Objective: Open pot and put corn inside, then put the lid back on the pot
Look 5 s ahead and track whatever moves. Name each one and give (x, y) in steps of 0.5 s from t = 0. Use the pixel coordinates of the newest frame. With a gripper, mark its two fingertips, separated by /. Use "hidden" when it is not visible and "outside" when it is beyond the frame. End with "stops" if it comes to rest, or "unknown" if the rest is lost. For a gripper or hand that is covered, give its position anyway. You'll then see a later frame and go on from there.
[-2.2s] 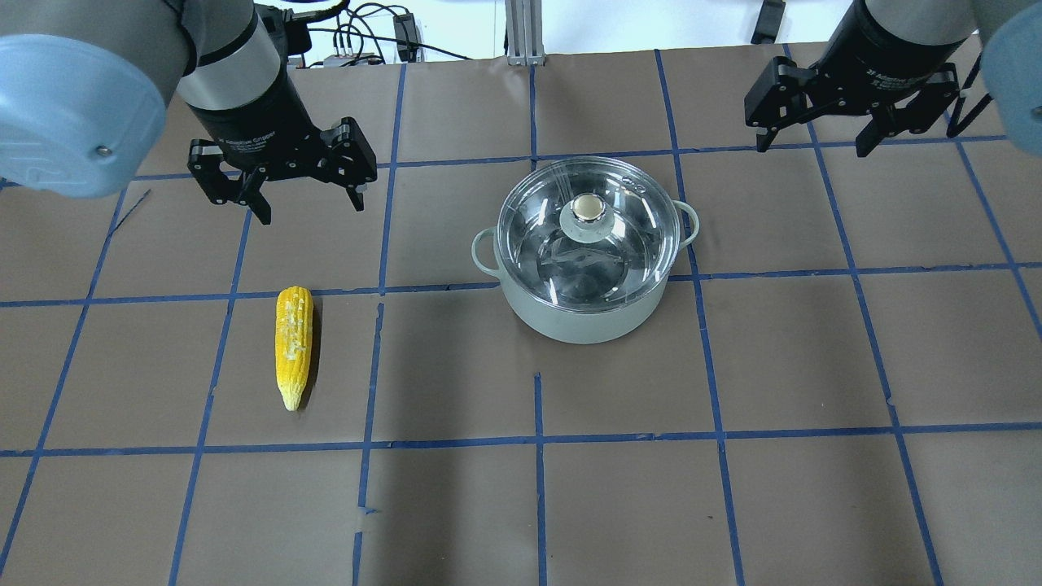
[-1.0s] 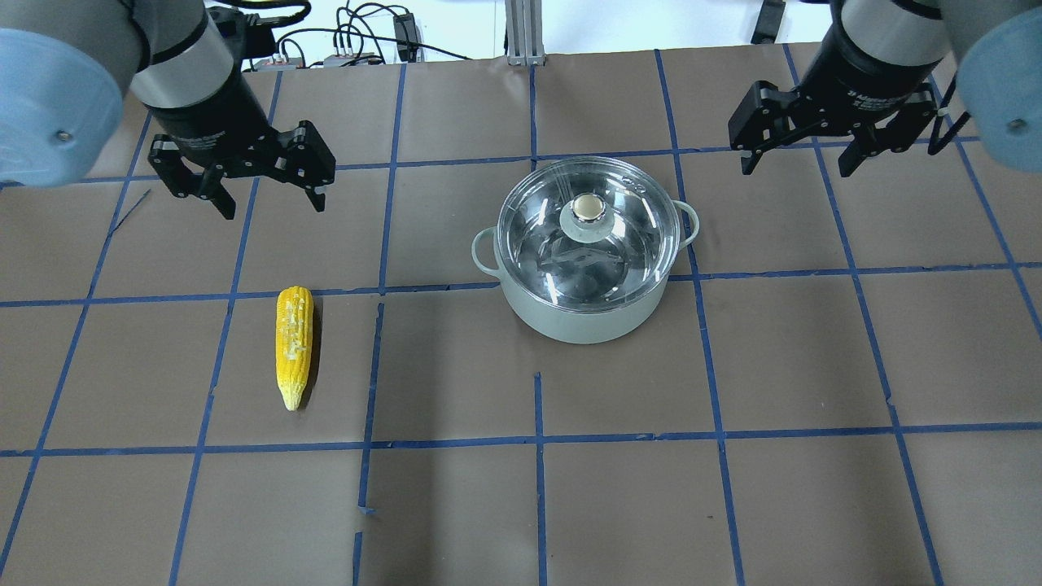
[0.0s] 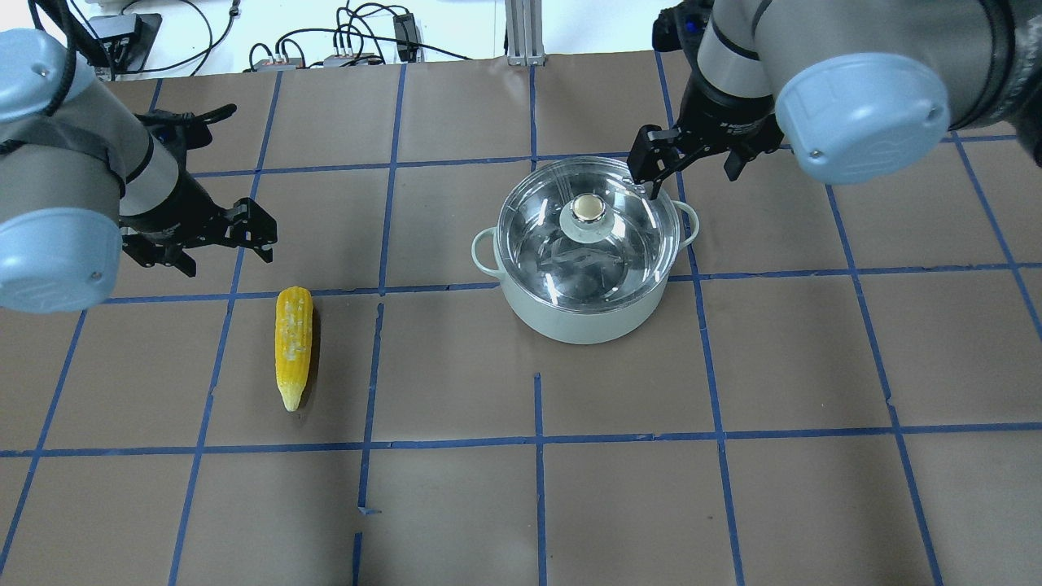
yellow corn cob: (293, 345) (293, 345) (293, 345) (293, 345) (293, 345) (292, 345) (291, 345) (280, 338) (262, 320) (248, 305) (286, 281)
glass pot lid: (588, 233) (588, 233) (588, 233) (588, 233) (588, 233) (588, 233) (588, 233) (587, 232) (585, 230) (592, 219) (655, 214)
robot's left gripper: (195, 266)/(265, 253) (209, 279)/(277, 265) (225, 290)/(289, 278) (229, 306)/(292, 294) (252, 321)/(311, 309) (263, 323)/(317, 313) (279, 311)/(307, 306) (277, 303)/(293, 300) (257, 280)/(273, 277) (243, 263)/(260, 260) (245, 225)/(263, 222)
robot's right gripper: (655, 191)/(730, 175) (595, 194)/(667, 180) (573, 180)/(645, 176) (557, 187)/(627, 186) (558, 208)/(626, 208) (562, 216)/(626, 215) (567, 217)/(621, 216) (569, 218)/(607, 219) (567, 216)/(603, 217) (576, 195)/(615, 194) (654, 167)/(698, 164)

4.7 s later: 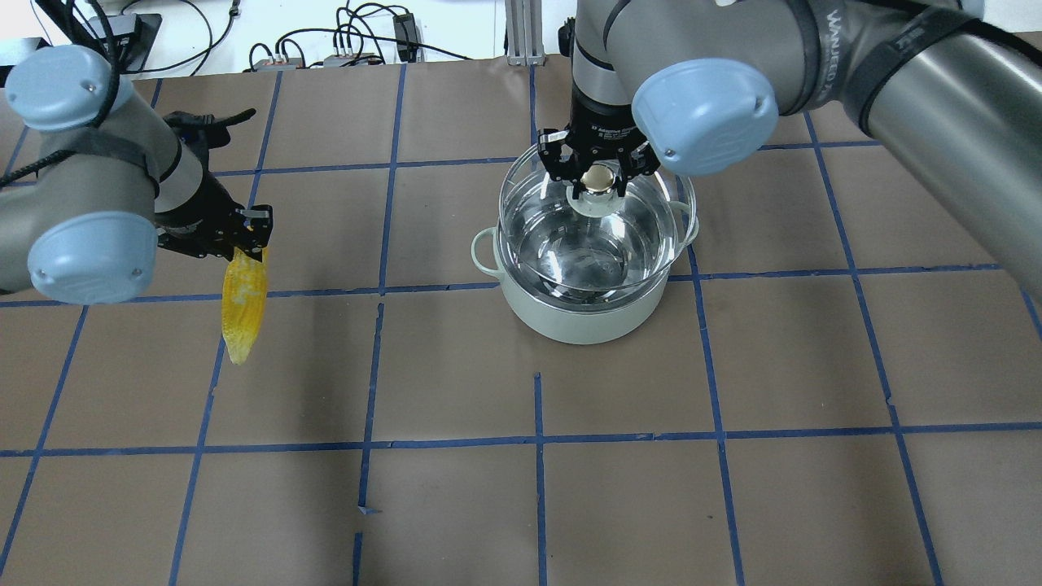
yellow corn cob: (243, 300) (309, 271) (370, 244) (443, 228) (534, 208) (579, 201) (584, 208) (578, 217) (573, 235) (566, 250) (562, 251)
glass pot lid: (596, 215) (686, 214) (770, 213) (772, 227) (775, 244) (777, 251) (776, 251) (774, 252) (773, 252) (770, 252) (745, 251)
robot's left gripper: (237, 250)/(254, 247) (266, 216)/(284, 213) (382, 200)/(400, 195) (463, 182)/(480, 177) (525, 164)/(540, 160) (558, 167)/(574, 163) (560, 176)/(575, 172) (557, 182)/(573, 177) (532, 183)/(592, 167) (512, 172)/(573, 163) (443, 142)/(506, 139)
robot's right gripper: (590, 185)/(629, 182) (700, 165)/(746, 161) (755, 197)/(808, 193) (751, 235)/(803, 231) (755, 232)/(807, 227) (759, 229)/(810, 223) (757, 232)/(809, 226) (756, 232)/(807, 226) (758, 230)/(810, 224) (751, 232)/(802, 227) (726, 237)/(773, 232)

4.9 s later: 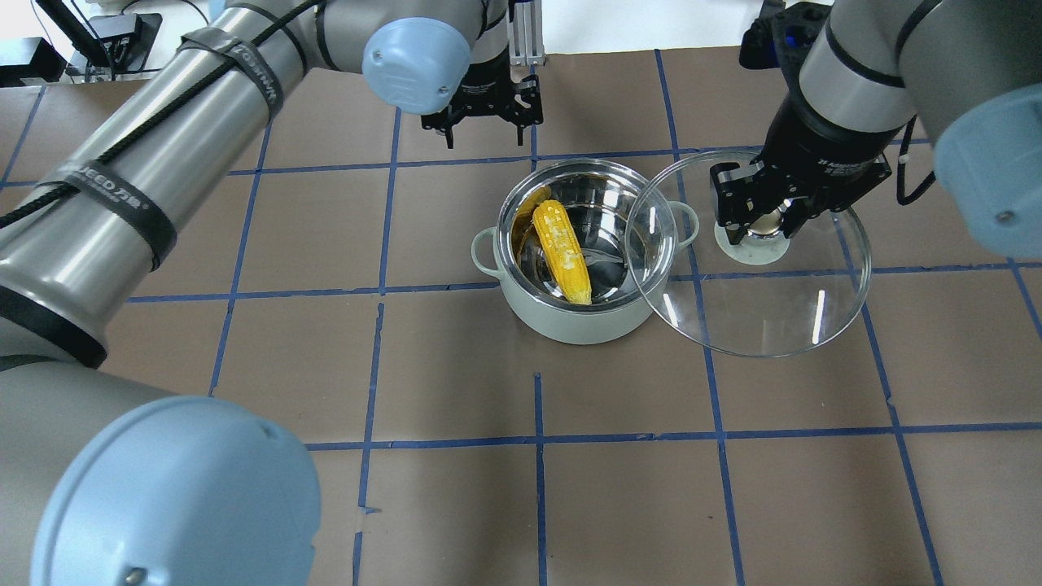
glass pot lid: (749, 251) (705, 245) (615, 204) (593, 207) (591, 220) (592, 225) (589, 230) stops
robot's left gripper: (453, 144)/(516, 140) (331, 164)/(398, 164) (214, 208)/(284, 208) (181, 224)/(253, 228) (213, 227)/(285, 226) (252, 228)/(325, 229) (264, 229)/(337, 229) stops
robot's right gripper: (733, 236)/(781, 231) (647, 223)/(688, 220) (602, 188)/(640, 185) (577, 192)/(614, 188) (576, 204)/(612, 200) (578, 210)/(614, 206) (575, 217)/(611, 212) (568, 225)/(603, 220) (567, 223)/(609, 217) (581, 171)/(650, 163) (673, 148)/(751, 147)

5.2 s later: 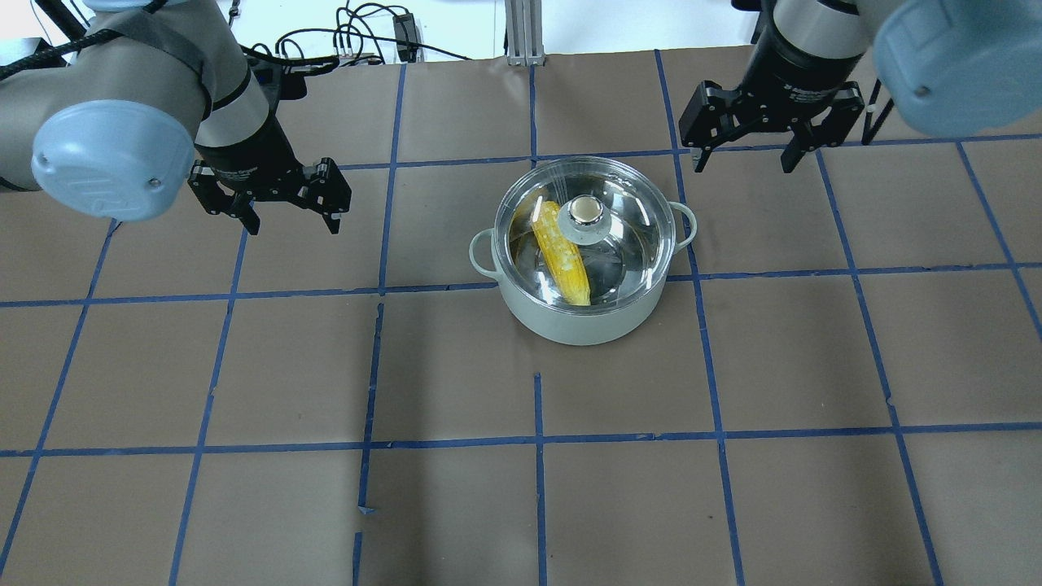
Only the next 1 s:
robot's right gripper: (698, 165)/(780, 166) (722, 212)/(813, 213) (730, 209)/(822, 209)

